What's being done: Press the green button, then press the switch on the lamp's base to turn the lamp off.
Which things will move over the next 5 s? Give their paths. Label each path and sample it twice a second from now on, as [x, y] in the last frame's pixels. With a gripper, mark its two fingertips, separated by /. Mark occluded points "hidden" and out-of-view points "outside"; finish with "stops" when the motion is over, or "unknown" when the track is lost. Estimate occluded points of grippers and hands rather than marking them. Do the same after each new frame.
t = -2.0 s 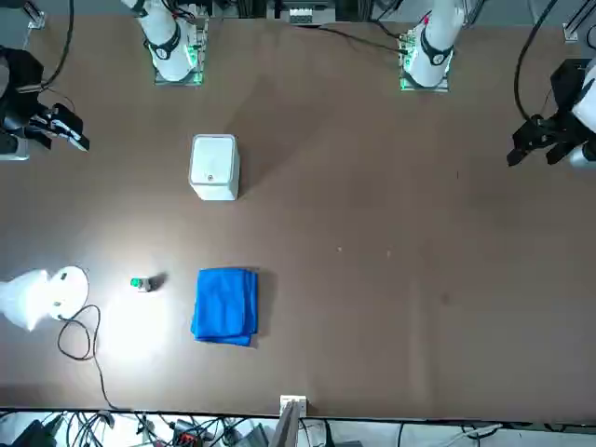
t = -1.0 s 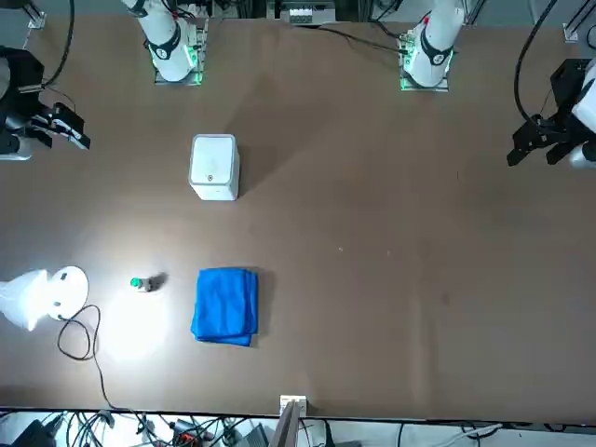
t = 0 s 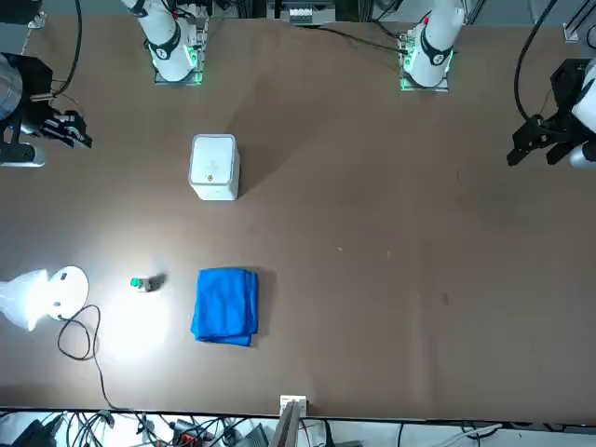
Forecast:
left gripper: [88, 148]/[91, 143] [87, 152]/[90, 147] [91, 201]/[94, 196] [106, 253]/[109, 248] [125, 281]/[128, 277] [134, 287]/[137, 283] stops

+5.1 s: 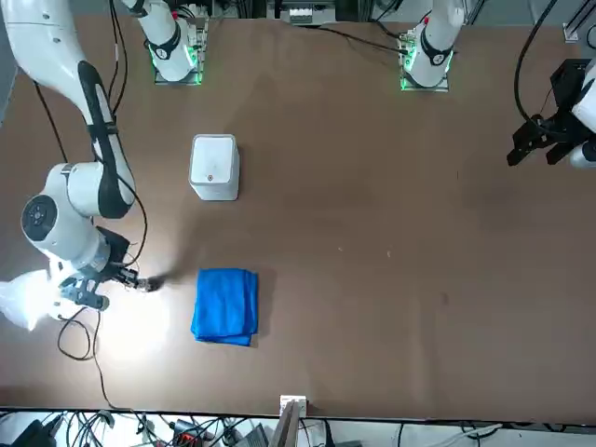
left gripper: [135, 286]/[138, 281] [122, 276]/[125, 271] [109, 236]/[112, 231] [82, 210]/[85, 206] [71, 201]/[74, 196] [63, 212]/[66, 208] [57, 234]/[60, 231] [58, 255]/[62, 252] [63, 265]/[67, 263] [67, 271]/[71, 268] [65, 272]/[70, 270]

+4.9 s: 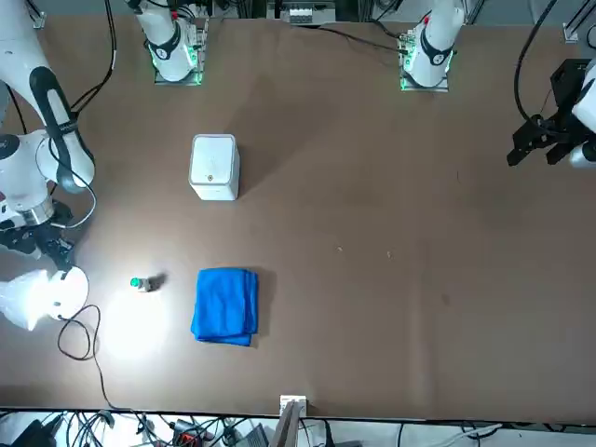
left gripper: [66, 272]/[71, 269] [63, 274]/[68, 272] [64, 277]/[69, 274] [65, 278]/[70, 275] [67, 278]/[71, 276] [67, 279]/[72, 277] [67, 280]/[72, 277] [67, 274]/[71, 271] [66, 251]/[70, 247] [77, 198]/[80, 193] [84, 163]/[86, 158]

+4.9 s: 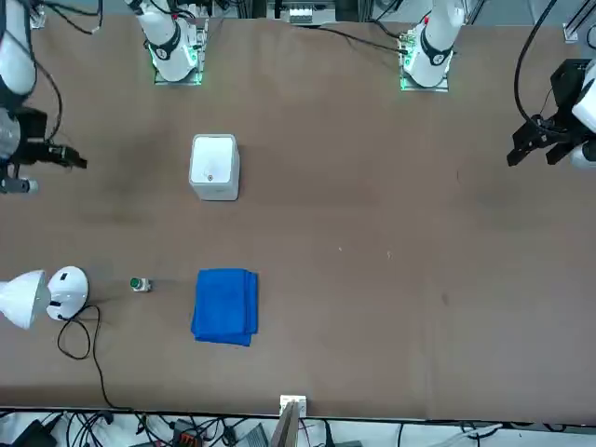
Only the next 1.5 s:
left gripper: [85, 169]/[87, 164] [81, 144]/[84, 140] [91, 149]/[95, 144] [101, 154]/[105, 149]

